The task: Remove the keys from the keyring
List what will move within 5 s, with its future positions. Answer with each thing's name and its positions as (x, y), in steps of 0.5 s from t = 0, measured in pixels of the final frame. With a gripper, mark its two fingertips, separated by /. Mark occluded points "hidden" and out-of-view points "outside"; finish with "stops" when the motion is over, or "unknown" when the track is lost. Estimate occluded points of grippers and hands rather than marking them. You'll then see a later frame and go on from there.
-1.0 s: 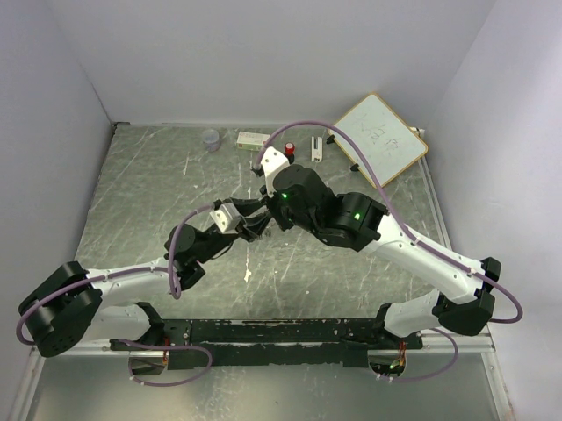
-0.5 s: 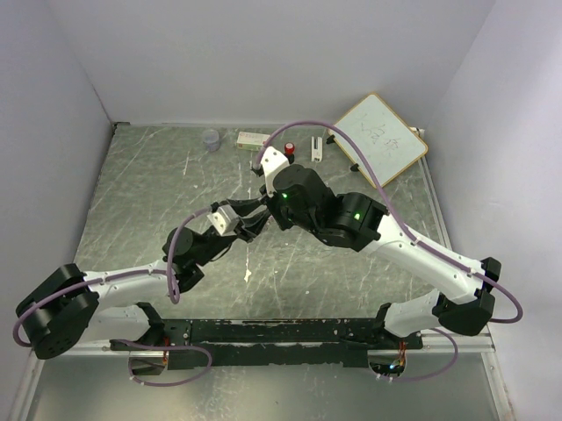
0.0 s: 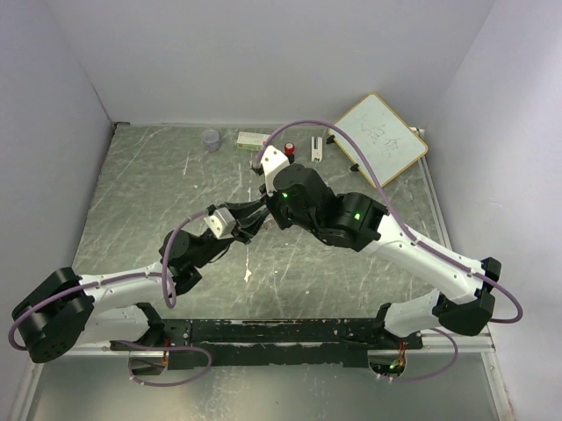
large metal keyring: (266, 216) (265, 216) (266, 217) (265, 215) (265, 214) (259, 212) (257, 212) (250, 206) (243, 200) stops
robot's left gripper: (268, 199)/(273, 205) (269, 202)/(270, 203) (269, 203)/(269, 203) (265, 200)/(265, 200) (265, 199)/(265, 199) (257, 198)/(257, 198) (254, 197)/(254, 197) (247, 191)/(247, 191) (251, 192)/(251, 192) (248, 191)/(248, 191) (241, 192)/(250, 194)
robot's right gripper: (269, 205)/(271, 204) (269, 205)/(270, 203) (269, 206)/(271, 205) (275, 207)/(276, 206) (272, 212)/(274, 211) (264, 216)/(266, 215) (278, 208)/(280, 207) (315, 181)/(317, 181) (296, 182)/(297, 181) (281, 187)/(282, 187) (280, 196)/(281, 195)

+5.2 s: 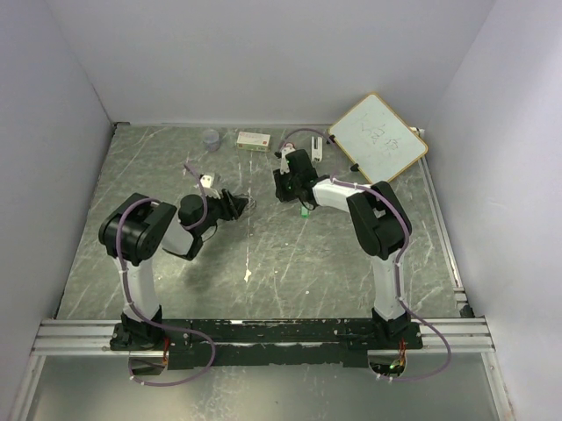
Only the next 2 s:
robot's left gripper: (238, 197)/(248, 199) (228, 190)/(247, 196) (213, 183)/(236, 191) (198, 186)/(223, 193) (186, 188)/(213, 191)
robot's right gripper: (277, 195)/(282, 193) (279, 189)/(288, 186) (298, 181)/(313, 178) (327, 188)/(359, 190) (359, 193)/(392, 205)

